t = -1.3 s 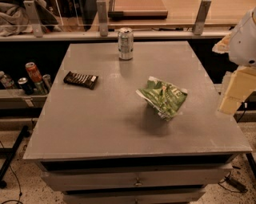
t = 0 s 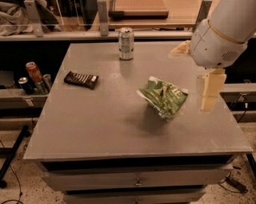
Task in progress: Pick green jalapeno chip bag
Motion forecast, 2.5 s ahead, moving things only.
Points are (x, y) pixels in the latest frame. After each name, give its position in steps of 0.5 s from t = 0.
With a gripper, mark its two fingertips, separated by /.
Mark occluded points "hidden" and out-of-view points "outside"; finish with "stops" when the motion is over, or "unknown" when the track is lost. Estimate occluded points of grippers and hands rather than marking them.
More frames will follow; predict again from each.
green jalapeno chip bag: (163, 98) (161, 97) (160, 96) (161, 90) (169, 77) (178, 63)
robot gripper with yellow fingers: (170, 55)/(206, 110) (162, 68)/(193, 112) (154, 81)/(179, 113) (151, 86)/(171, 107) (160, 72)/(174, 87) (169, 59)/(176, 67)

